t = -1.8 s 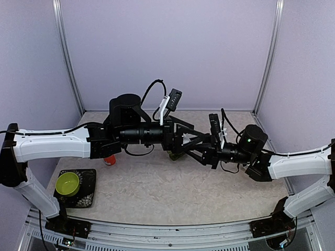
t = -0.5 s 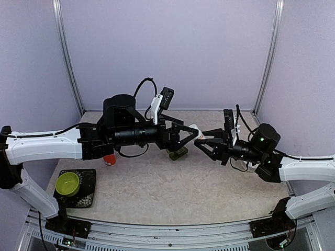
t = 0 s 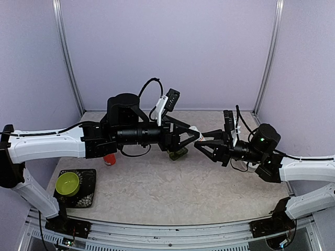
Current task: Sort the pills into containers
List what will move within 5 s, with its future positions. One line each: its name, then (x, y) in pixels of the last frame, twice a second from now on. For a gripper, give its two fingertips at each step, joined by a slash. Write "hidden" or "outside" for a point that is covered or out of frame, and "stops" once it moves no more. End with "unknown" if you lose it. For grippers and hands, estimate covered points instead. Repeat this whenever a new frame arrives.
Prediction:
white pill bottle: (199, 136) (199, 138) (199, 138) (198, 139) (197, 139) (194, 144) (188, 148) (184, 150) (182, 151) stops
white bottle cap: (193, 130) (193, 131) (193, 131) (192, 131) hidden (170, 129) (166, 129) hidden hidden hidden hidden
robot's left gripper: (190, 128)/(199, 135) (191, 128)/(199, 135) (191, 129)/(197, 133) (191, 129)/(195, 132) (184, 122)/(189, 123) (173, 125)/(178, 126) (161, 127)/(166, 128) (158, 131)/(162, 132) stops
robot's right gripper: (196, 143)/(196, 137) (196, 144)/(196, 138) (196, 144)/(196, 138) (195, 144)/(196, 138) (195, 146)/(196, 140) (192, 149)/(194, 144) (186, 155)/(189, 150) (181, 154)/(185, 150) (180, 155)/(183, 151) stops

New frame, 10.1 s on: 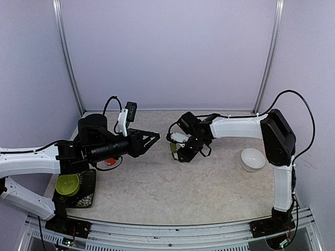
white pill bottle: (179, 155) (178, 151) (182, 153) (183, 154) (184, 148) (192, 140) (195, 137) (191, 141) stops
white bottle cap: (157, 135) (157, 135) (157, 135) (157, 135) (159, 134) (165, 132) (174, 131) (182, 132) stops
robot's left gripper: (154, 134)/(158, 135) (154, 134)/(158, 135) (154, 134)/(158, 135) (154, 134)/(158, 135) (155, 132)/(160, 133) (161, 129)/(166, 130) (170, 130)/(175, 131) (180, 131)/(184, 132) stops
robot's right gripper: (180, 160)/(184, 156) (179, 156)/(182, 151) (181, 158)/(185, 154) (182, 158)/(186, 154) (182, 153)/(186, 148) (198, 136)/(202, 131) (190, 144)/(194, 137) (186, 147)/(190, 139) (184, 147)/(188, 140) stops

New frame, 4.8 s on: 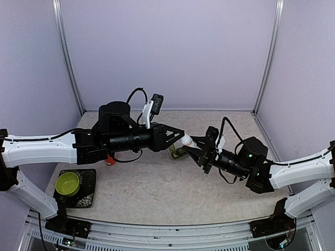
white pill bottle: (188, 142) (187, 141) (187, 141) (186, 144) (185, 146) (184, 147) (185, 143) (186, 139) (184, 135) (180, 135) (175, 139)
white bottle cap: (182, 134) (182, 134) (182, 135) (181, 137) (180, 141) (179, 143) (179, 138) (180, 133) (179, 130) (176, 129) (171, 134)
robot's left gripper: (178, 132)/(183, 133) (179, 132)/(183, 133) (180, 132)/(184, 134) (181, 135)/(184, 138) (182, 137)/(184, 143) (185, 146)/(186, 158) (179, 137)/(185, 155) (175, 126)/(182, 136) (176, 125)/(185, 134) (177, 127)/(187, 136) (177, 127)/(187, 137)
robot's right gripper: (183, 147)/(188, 139) (182, 146)/(186, 138) (181, 147)/(185, 139) (183, 151)/(185, 144) (184, 155)/(184, 149) (184, 158)/(183, 152) (184, 153)/(184, 146) (182, 147)/(184, 141) (182, 143)/(183, 137) (178, 142)/(180, 136) (174, 144)/(176, 138)

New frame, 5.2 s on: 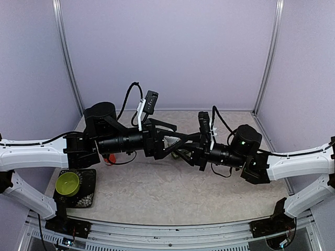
white pill bottle: (173, 141) (171, 143) (171, 142) (181, 130) (184, 135) (185, 137) (185, 138) (185, 138) (188, 142) (189, 134) (181, 132)
white bottle cap: (169, 137) (167, 139) (168, 137) (177, 124) (179, 128) (179, 130) (179, 132) (179, 131) (182, 136) (185, 128) (176, 126)
robot's left gripper: (176, 128)/(187, 138) (178, 129)/(189, 139) (178, 127)/(189, 137) (170, 121)/(183, 130) (167, 121)/(182, 123) (173, 127)/(185, 128) (176, 129)/(185, 130) (179, 127)/(184, 128) (182, 131)/(185, 135) (171, 121)/(179, 130) (175, 124)/(186, 127)
robot's right gripper: (171, 147)/(174, 141) (165, 150)/(167, 144) (166, 147)/(168, 141) (177, 139)/(180, 133) (180, 142)/(184, 135) (180, 143)/(184, 137) (180, 144)/(184, 137) (180, 142)/(184, 136) (186, 147)/(186, 142) (189, 140)/(189, 136) (177, 139)/(180, 134)

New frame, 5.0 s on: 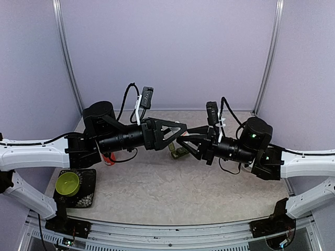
white pill bottle: (181, 132) (177, 133) (173, 136) (173, 136) (175, 134) (177, 134) (179, 133) (180, 133) (184, 131) (190, 128) (189, 129)
white bottle cap: (176, 126) (173, 128) (169, 131) (168, 129) (169, 127) (172, 127) (173, 127) (174, 126) (179, 124) (185, 123) (185, 123)
robot's left gripper: (175, 124)/(186, 127) (174, 123)/(186, 125) (172, 125)/(186, 127) (167, 122)/(180, 122) (166, 119)/(177, 116) (170, 124)/(178, 121) (171, 126)/(178, 123) (172, 125)/(177, 124) (178, 125)/(181, 125) (180, 124)/(185, 127) (180, 122)/(188, 125)
robot's right gripper: (178, 139)/(180, 134) (173, 139)/(177, 134) (165, 143)/(169, 138) (168, 142)/(172, 136) (173, 139)/(177, 133) (175, 139)/(180, 133) (175, 139)/(180, 133) (175, 139)/(180, 133) (182, 139)/(185, 134) (189, 135)/(190, 131) (187, 137)/(188, 132)

